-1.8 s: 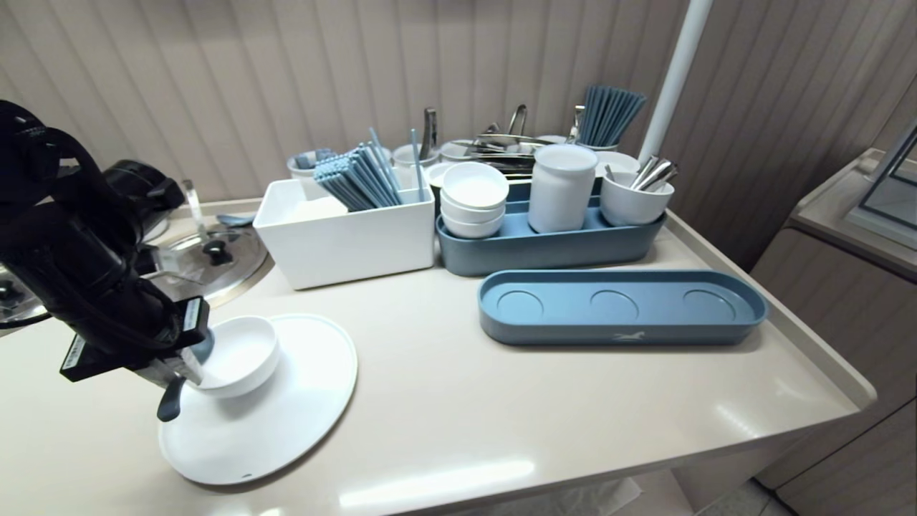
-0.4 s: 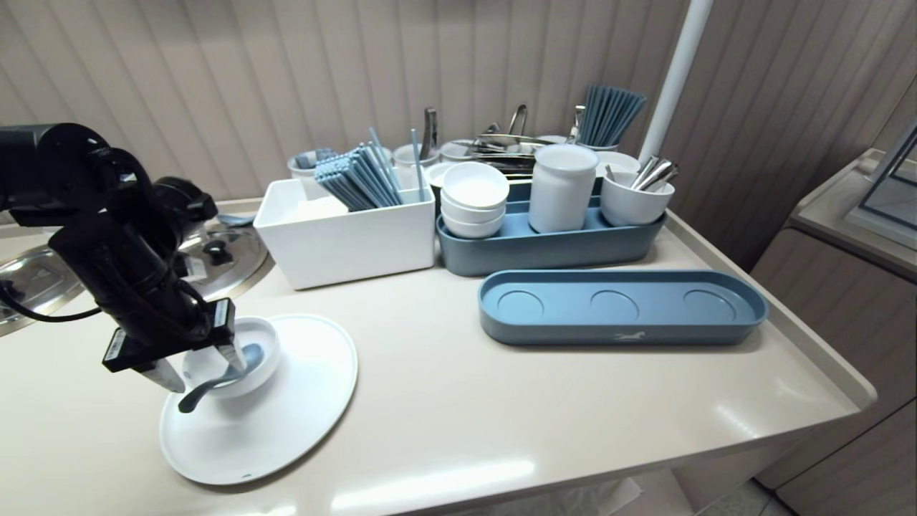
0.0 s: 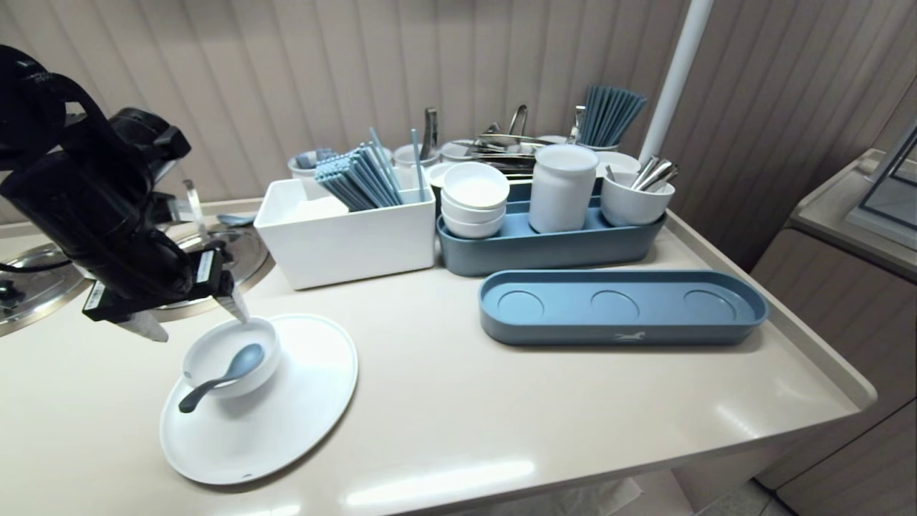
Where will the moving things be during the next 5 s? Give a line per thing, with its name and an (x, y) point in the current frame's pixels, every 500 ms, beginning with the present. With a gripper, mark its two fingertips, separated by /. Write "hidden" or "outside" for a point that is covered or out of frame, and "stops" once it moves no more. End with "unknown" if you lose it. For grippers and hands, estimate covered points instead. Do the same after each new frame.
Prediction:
robot's left gripper: (171, 336)/(246, 319) (193, 300)/(271, 291) (207, 287)/(284, 289) (207, 287)/(285, 288) (210, 289)/(288, 291) (215, 292)/(293, 294) (228, 287)/(306, 287) (241, 288)/(302, 290) (240, 277)/(307, 276) (242, 281)/(312, 281) (276, 281)/(278, 281)

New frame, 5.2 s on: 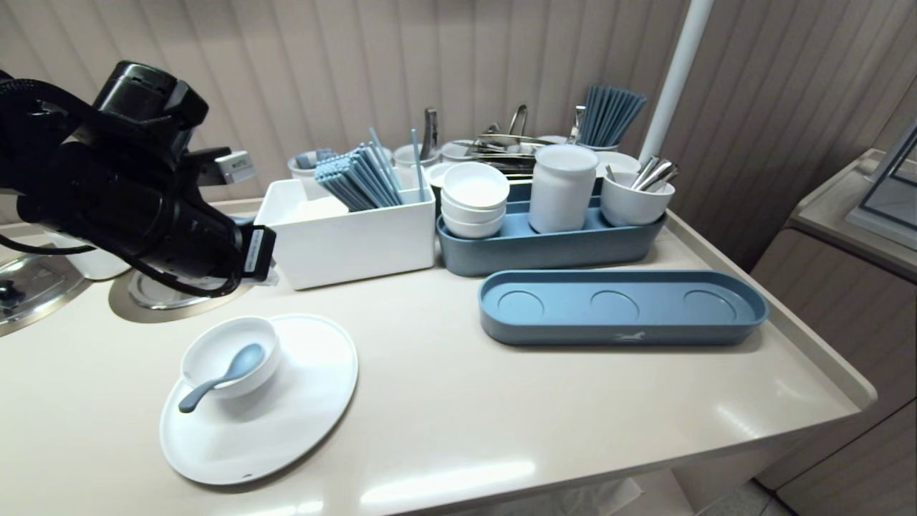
blue soup spoon: (225, 376) (225, 376) (225, 376) (225, 376) (225, 376) (225, 376) (225, 376) (211, 404) (195, 436) stops
blue chopstick: (420, 189) (420, 189) (420, 189) (420, 189) (420, 189) (420, 189) (420, 189) (421, 199) (421, 209) (420, 211) hidden
robot's left gripper: (274, 281)/(277, 281) (274, 287)/(276, 287) (269, 285)/(272, 285) (266, 286)/(269, 286) (306, 269)/(309, 269) (388, 203)/(391, 203) (417, 189)/(419, 189) (406, 170)/(409, 170) (400, 164)/(402, 164) (402, 143)/(405, 143) (401, 157)/(437, 153)

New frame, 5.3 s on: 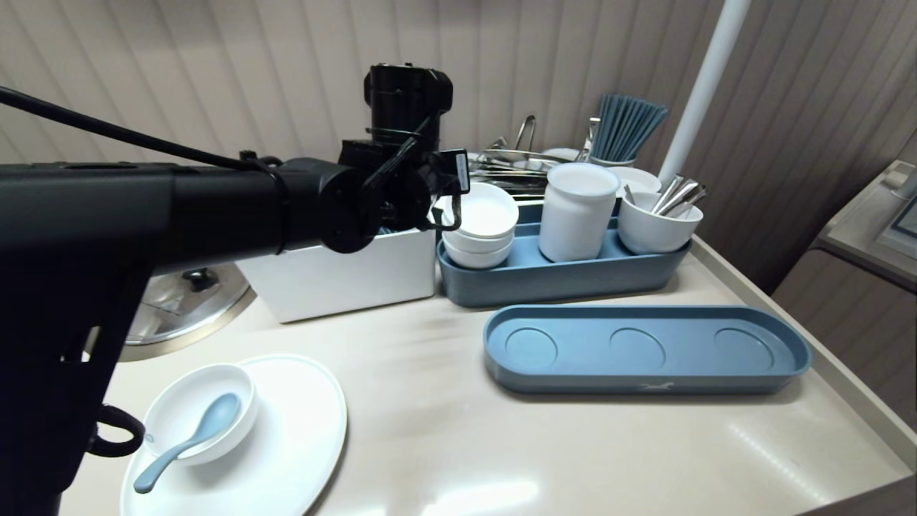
blue chopstick: hidden hidden hidden (414, 180) (371, 117) (293, 101) (215, 286) (219, 374) (251, 427) (268, 436) (272, 436)
robot's left gripper: (406, 169)/(458, 164) (407, 172)/(448, 168) (423, 179)/(428, 179) (409, 143)/(415, 143) (362, 43)/(369, 41) outside (258, 178)/(266, 179) (282, 341)/(288, 343) (312, 364)/(318, 365) stops

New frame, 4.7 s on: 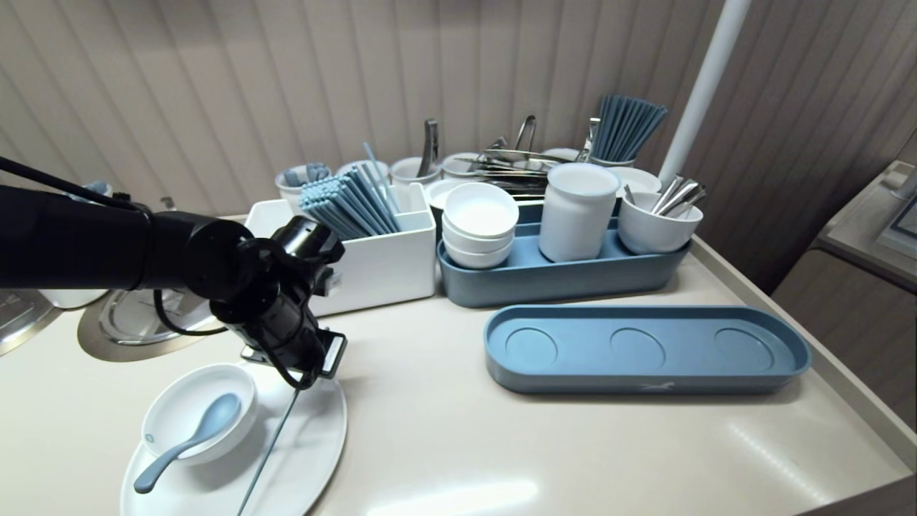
robot's left gripper: (318, 368)/(323, 369) (310, 367)/(319, 369) (294, 346)/(340, 356) (302, 287)/(368, 297) (317, 261)/(390, 269) (308, 241)/(385, 246) stops

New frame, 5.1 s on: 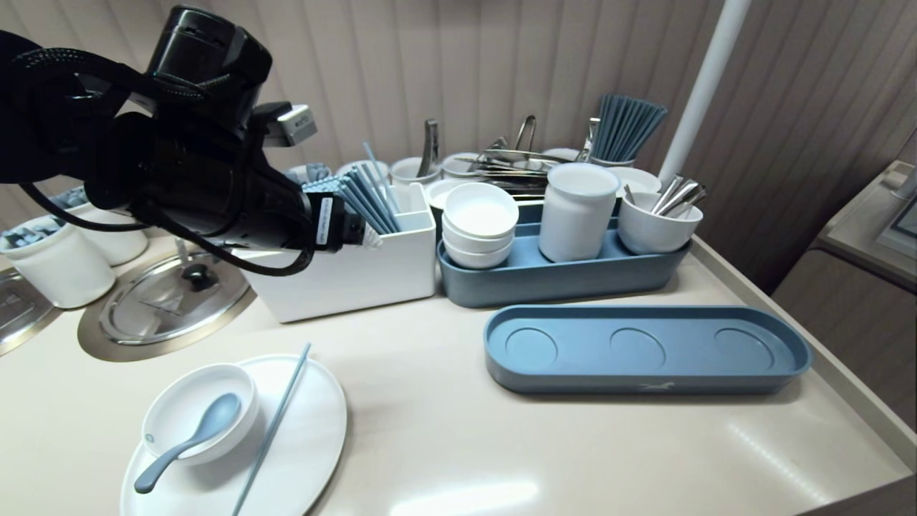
robot's left gripper: (301, 241)/(380, 245) (299, 239)/(379, 242) (301, 228)/(380, 229) (301, 223)/(381, 221) (302, 224)/(381, 221) (318, 223)/(364, 221) (343, 220)/(345, 220) (364, 204)/(367, 203) (369, 187)/(404, 180) (394, 209)/(397, 208) (368, 215)/(382, 212)

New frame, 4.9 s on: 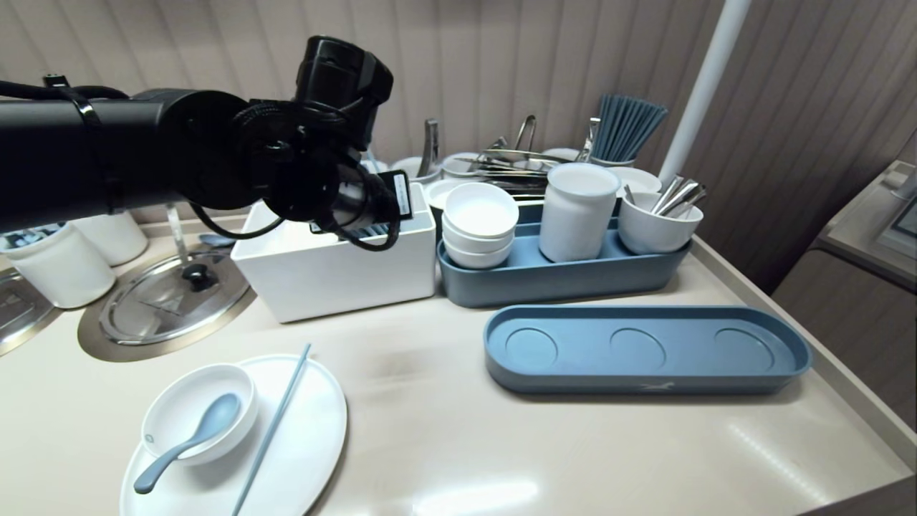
robot's left gripper: (380, 211)/(382, 211) (347, 210)/(391, 201) (362, 197)/(420, 183) (383, 179)/(450, 161) (395, 181)/(464, 165) (405, 177)/(473, 160) stops

